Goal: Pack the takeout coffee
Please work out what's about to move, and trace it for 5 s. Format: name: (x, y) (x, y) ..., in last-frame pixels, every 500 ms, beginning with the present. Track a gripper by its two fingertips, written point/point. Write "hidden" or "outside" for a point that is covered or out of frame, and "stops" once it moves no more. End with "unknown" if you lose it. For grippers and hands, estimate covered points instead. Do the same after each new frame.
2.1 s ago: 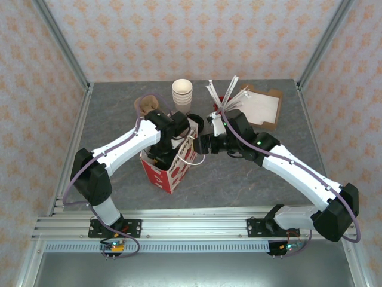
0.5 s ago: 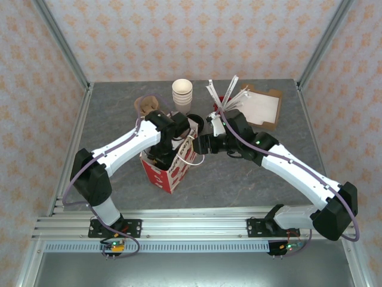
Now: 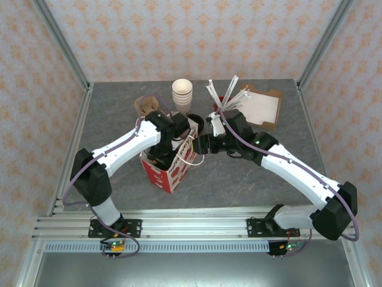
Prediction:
red and white paper bag: (169, 153) (169, 153) (171, 149) stops
brown coffee cup with black lid: (165, 164) (166, 164) (167, 161) (167, 159) (167, 157) (167, 156) (166, 155) (166, 154) (166, 153) (165, 151) (166, 141)
robot's left gripper: (159, 163)/(172, 170) (159, 163)/(172, 170) (159, 166)/(171, 173) (159, 164)/(171, 171) (160, 159)/(173, 166) (159, 158)/(172, 165) (159, 156)/(172, 164) (158, 154)/(171, 162) (157, 154)/(170, 162) (156, 146)/(170, 154) (155, 140)/(169, 148)

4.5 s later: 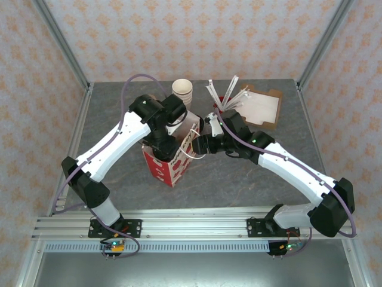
brown coffee cup with black lid: (165, 151) (166, 141) (166, 131) (152, 117) (127, 122) (122, 148) (127, 153) (128, 152) (130, 151) stops
robot's left gripper: (156, 146)/(170, 154) (155, 140)/(169, 148) (153, 133)/(167, 141) (147, 119)/(162, 127) (101, 123)/(119, 123) (114, 152)/(129, 150) (119, 155)/(133, 153) (120, 153)/(133, 151) (120, 151)/(136, 149) (120, 149)/(137, 146) (120, 148)/(137, 145)
robot's right gripper: (193, 145)/(205, 142) (194, 141)/(206, 138) (196, 135)/(209, 132) (198, 131)/(211, 128) (197, 132)/(211, 128) (196, 136)/(210, 132) stops

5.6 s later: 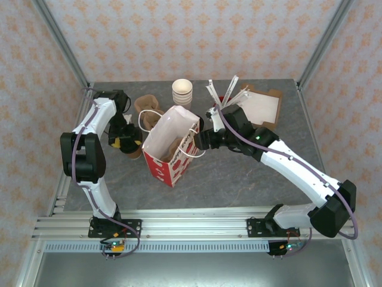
red and white paper bag: (171, 146) (171, 146) (171, 146) (171, 146) (171, 146) (171, 146) (174, 145) (178, 145) (180, 145) (179, 147) (178, 149)
brown coffee cup with black lid: (131, 148) (132, 148) (133, 148) (133, 148) (133, 148) (126, 139) (142, 134) (164, 130) (177, 131) (174, 139) (172, 146)
robot's left gripper: (121, 146)/(138, 144) (122, 143)/(139, 142) (123, 142)/(140, 141) (122, 143)/(140, 142) (124, 143)/(139, 143) (120, 141)/(135, 141) (99, 109)/(118, 108) (152, 119)/(168, 125) (167, 125)/(183, 130) (163, 138)/(179, 143) (160, 145)/(175, 149)
robot's right gripper: (196, 139)/(209, 134) (196, 139)/(209, 134) (196, 139)/(209, 135) (196, 140)/(209, 135) (195, 140)/(209, 136) (196, 141)/(209, 136) (199, 136)/(213, 132) (209, 129)/(224, 126) (204, 135)/(216, 132) (199, 140)/(205, 139) (196, 142)/(202, 141)

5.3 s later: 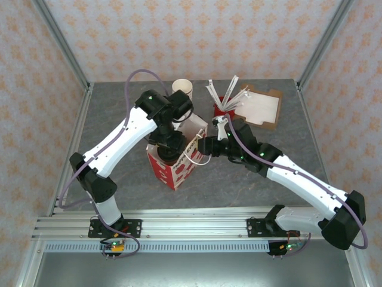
robot's left gripper: (162, 146)/(177, 150) (162, 141)/(176, 148) (158, 149)/(172, 157) (158, 153)/(171, 160) (160, 152)/(173, 159) (161, 155)/(174, 162) (160, 156)/(174, 162) (161, 156)/(174, 162) (161, 156)/(174, 162) stops

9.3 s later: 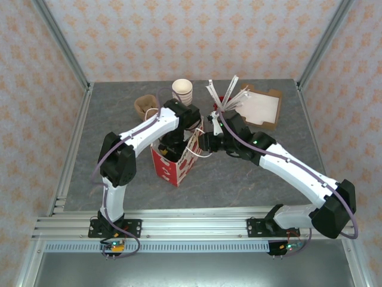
brown coffee cup with black lid: (174, 157) (175, 156) (175, 154) (174, 151) (174, 150) (175, 149) (175, 149) (175, 153) (175, 157) stops
robot's left gripper: (168, 155)/(180, 162) (168, 155)/(180, 162) (169, 154)/(181, 161) (169, 151)/(182, 158) (167, 147)/(184, 156) (167, 142)/(185, 151) (167, 142)/(185, 151) (169, 142)/(186, 151) (170, 134)/(187, 142) (167, 115)/(186, 124) (147, 100)/(170, 104)
robot's right gripper: (199, 141)/(205, 140) (199, 141)/(205, 140) (199, 142)/(206, 140) (199, 139)/(208, 137) (200, 139)/(208, 137) (199, 136)/(210, 134) (198, 134)/(210, 132) (197, 135)/(209, 133) (199, 125)/(215, 122) (205, 112)/(221, 110) (231, 91)/(248, 93)

